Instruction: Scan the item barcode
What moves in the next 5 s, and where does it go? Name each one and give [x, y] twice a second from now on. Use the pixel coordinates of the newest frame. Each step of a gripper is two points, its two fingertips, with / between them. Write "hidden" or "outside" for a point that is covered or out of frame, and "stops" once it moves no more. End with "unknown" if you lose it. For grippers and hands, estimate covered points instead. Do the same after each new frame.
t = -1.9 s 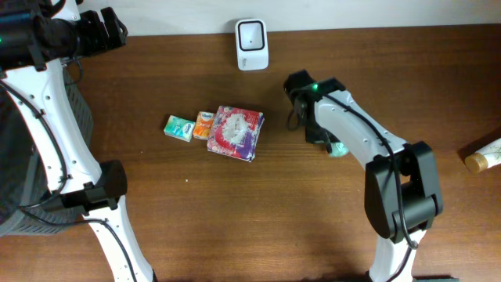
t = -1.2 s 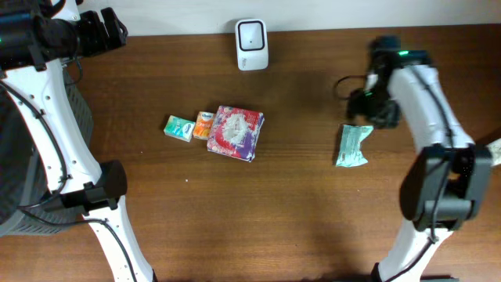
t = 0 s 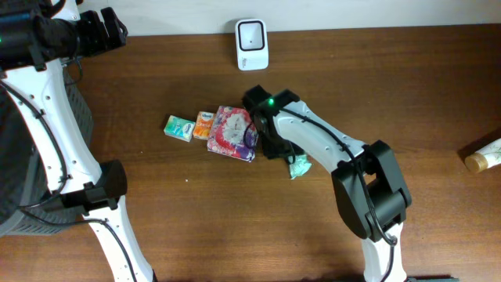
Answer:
teal wipes pouch: [294, 158] [293, 155] [276, 157] [274, 159] hidden hidden [396, 89] [458, 126] [470, 128] stops
red and purple packet: [236, 133] [236, 133] [236, 133] [236, 133] [236, 133] [236, 133] [236, 133] [236, 133] [236, 133] [233, 136] [276, 130]
robot's right gripper: [282, 154]/[296, 152] [291, 142]/[291, 142] [260, 161]/[260, 161] [267, 157]/[282, 155] [270, 22]/[270, 22] [255, 30]/[255, 30] [410, 81]/[410, 81] [460, 117]/[474, 129] [275, 127]/[299, 131] [246, 137]/[256, 139] [293, 120]/[293, 120]

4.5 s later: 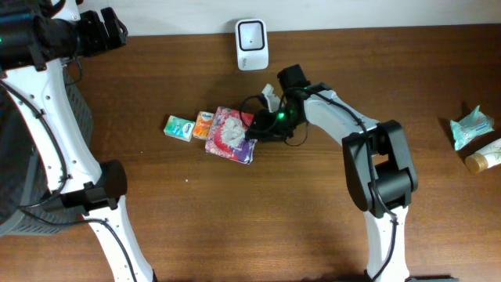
red and purple packet: [233, 136] [276, 130] [298, 138] [320, 146] [333, 150] [309, 142] [285, 134] [258, 89] [298, 103] [315, 136] [290, 143]
robot's right gripper: [246, 137]/[256, 139] [293, 120]/[293, 120] [282, 130]/[312, 137] [292, 142]/[292, 142] [333, 154]/[344, 151] [260, 136]/[296, 128] [297, 155]/[309, 155] [274, 60]/[274, 60] [288, 90]/[288, 90] [294, 138]/[310, 131] [301, 135]/[327, 132]

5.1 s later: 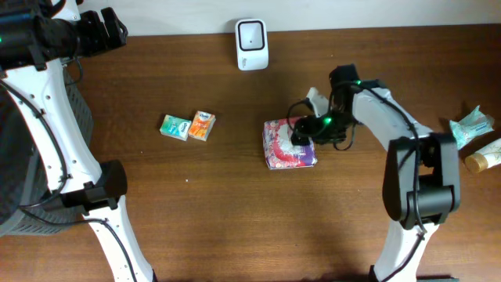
red and purple packet: [290, 143] [269, 83] [249, 22] [403, 57] [435, 115] [438, 112] stops
orange tissue pack: [202, 125] [202, 125] [202, 125] [202, 125] [202, 125] [202, 125] [202, 125] [199, 129] [250, 106] [267, 99] [262, 102]
robot's right gripper: [292, 143]/[314, 141] [276, 34]/[276, 34] [259, 26]/[259, 26] [418, 57]/[418, 57] [387, 86]/[403, 97] [208, 107]/[237, 112] [199, 125]/[211, 131] [203, 131]/[203, 131] [269, 88]/[269, 88] [277, 99]/[277, 99] [264, 104]/[264, 104]

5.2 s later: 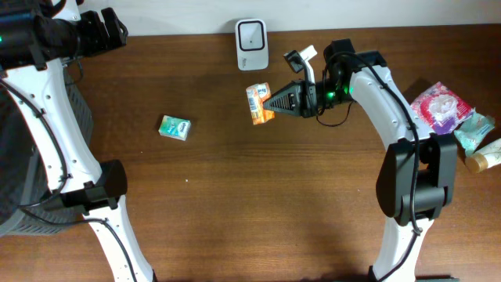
orange tissue pack: [260, 103] [260, 104] [264, 104] [268, 105] [272, 87] [257, 92] [268, 116] hidden hidden hidden [484, 126]
robot's right gripper: [264, 104]/[264, 104] [264, 104]/[264, 104] [312, 116]/[312, 116] [304, 131]/[304, 131] [274, 88]/[274, 88] [264, 87]/[264, 87] [279, 128]/[279, 128] [265, 37]/[265, 37] [268, 25]/[268, 25] [317, 18]/[317, 18] [489, 125]/[490, 126]

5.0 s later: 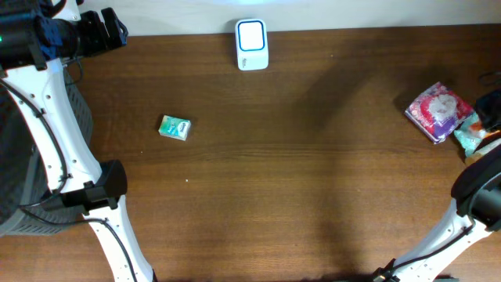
orange tissue pack: [484, 126] [448, 154] hidden hidden hidden hidden hidden hidden hidden hidden hidden
green tissue pack: [175, 128] [175, 128] [175, 128] [175, 128] [175, 128] [175, 128] [177, 128] [208, 128] [292, 121] hidden hidden
robot's left gripper: [87, 47]/[127, 32] [87, 47]/[127, 32] [87, 47]/[127, 32] [87, 47]/[127, 32] [100, 44]/[136, 29] [158, 96]/[191, 88] [175, 121]/[192, 122] [212, 131]/[212, 131] [280, 114]/[309, 110] [162, 100]/[199, 97] [162, 99]/[200, 97]
robot's right gripper: [487, 126]/[488, 127] [403, 76]/[435, 100] [357, 77]/[393, 92] [357, 77]/[394, 92] [357, 77]/[394, 92] [357, 77]/[394, 92] [357, 77]/[394, 92] [357, 77]/[394, 92] [357, 77]/[394, 92] [338, 75]/[371, 93] [279, 120]/[283, 122]

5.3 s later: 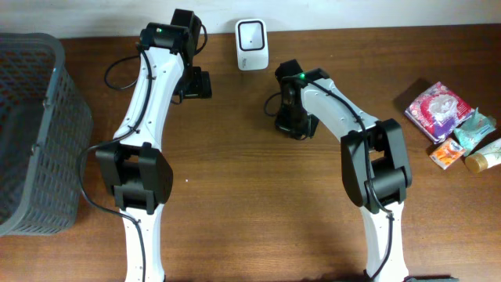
green tissue pack: hidden hidden hidden [280, 101] [266, 89] hidden hidden hidden hidden hidden hidden
robot's right gripper: [291, 137]/[291, 137] [296, 100]/[315, 108] [294, 98]/[307, 98] [285, 87]/[285, 87] [256, 88]/[256, 88] [259, 13]/[259, 13] [311, 20]/[311, 20] [478, 123]/[478, 123] [475, 85]/outside [406, 162]/[452, 181] [374, 170]/[417, 180]

